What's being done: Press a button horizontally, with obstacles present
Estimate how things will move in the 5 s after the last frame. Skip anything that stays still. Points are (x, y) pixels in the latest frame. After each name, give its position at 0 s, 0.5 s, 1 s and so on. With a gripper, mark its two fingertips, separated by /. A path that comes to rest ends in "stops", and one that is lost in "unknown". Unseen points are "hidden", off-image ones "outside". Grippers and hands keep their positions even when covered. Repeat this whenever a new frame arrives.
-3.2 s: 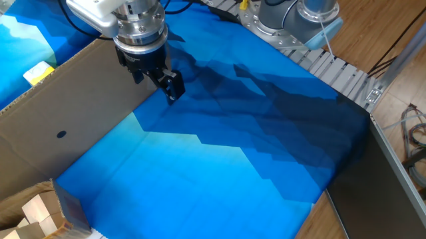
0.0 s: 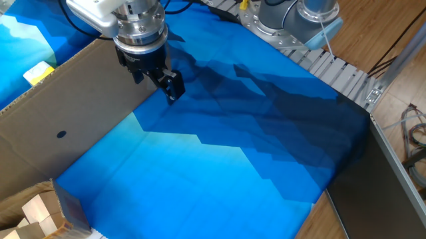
gripper: (171, 99)/(141, 79) (171, 99)/(141, 79) (171, 99)/(141, 79) (152, 99)/(152, 99) (148, 105)/(148, 104) (149, 102)/(148, 101) (151, 94)/(151, 94) (151, 94)/(151, 94) (152, 96)/(151, 95) (156, 96)/(156, 95) (152, 99)/(152, 99)

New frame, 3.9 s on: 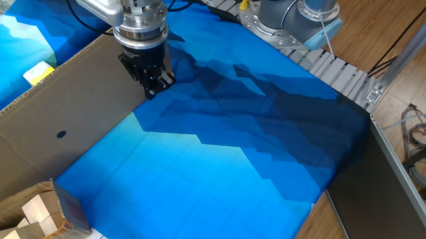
gripper: (150, 95)/(150, 94) (155, 96)/(155, 96) (154, 98)/(153, 97) (151, 102)/(151, 101) (146, 104)/(145, 103) (142, 104)/(142, 104) (137, 92)/(136, 91) (123, 65)/(123, 65) (103, 34)/(102, 34) (85, 16)/(85, 16) (74, 20)/(74, 19)

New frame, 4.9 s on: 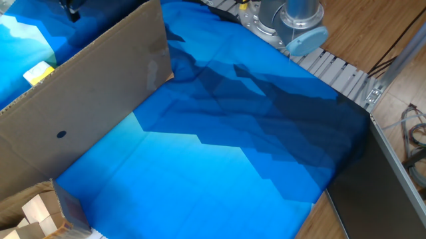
gripper: (75, 18)/(75, 18) (77, 23)/(76, 22) (68, 24)/(68, 24) (68, 24)/(68, 23) (58, 40)/(58, 40) (52, 61)/(51, 60) (50, 71)/(50, 71) (56, 68)/(56, 68) (55, 72)/(54, 72) (52, 93)/(52, 93) (55, 104)/(55, 104)

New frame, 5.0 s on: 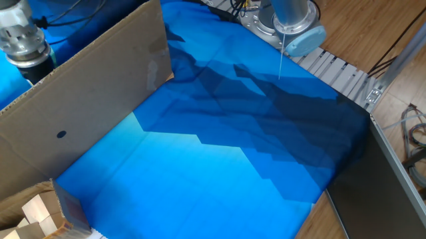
gripper: (56, 105)/(55, 104) (59, 103)/(59, 102) (60, 97)/(60, 97) (59, 93)/(59, 93) (57, 92)/(57, 91) (53, 89)/(53, 89) (52, 87)/(51, 87) (69, 100)/(69, 100) (58, 79)/(58, 78) (53, 62)/(53, 62) (42, 76)/(41, 76)

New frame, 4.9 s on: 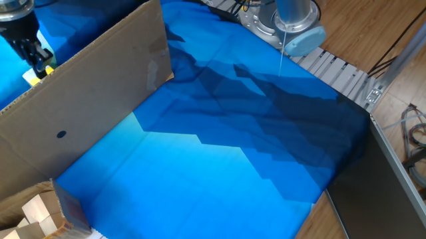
gripper: (43, 74)/(43, 74) (45, 73)/(44, 73) (51, 65)/(51, 65) (46, 75)/(46, 75) (34, 86)/(34, 86) (36, 72)/(36, 72) (40, 49)/(40, 49) (52, 50)/(52, 50) (55, 56)/(55, 56) (52, 52)/(52, 52) (68, 37)/(67, 37)

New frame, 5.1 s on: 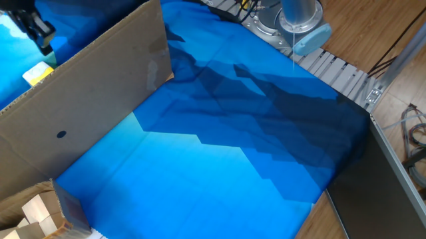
gripper: (53, 44)/(52, 44) (75, 43)/(75, 42) (87, 76)/(87, 75) (91, 108)/(91, 107) (96, 114)/(96, 113) (98, 112)/(98, 112) (98, 114)/(97, 114) (100, 107)/(100, 107) (105, 97)/(105, 97) (116, 100)/(116, 100) (124, 104)/(124, 103)

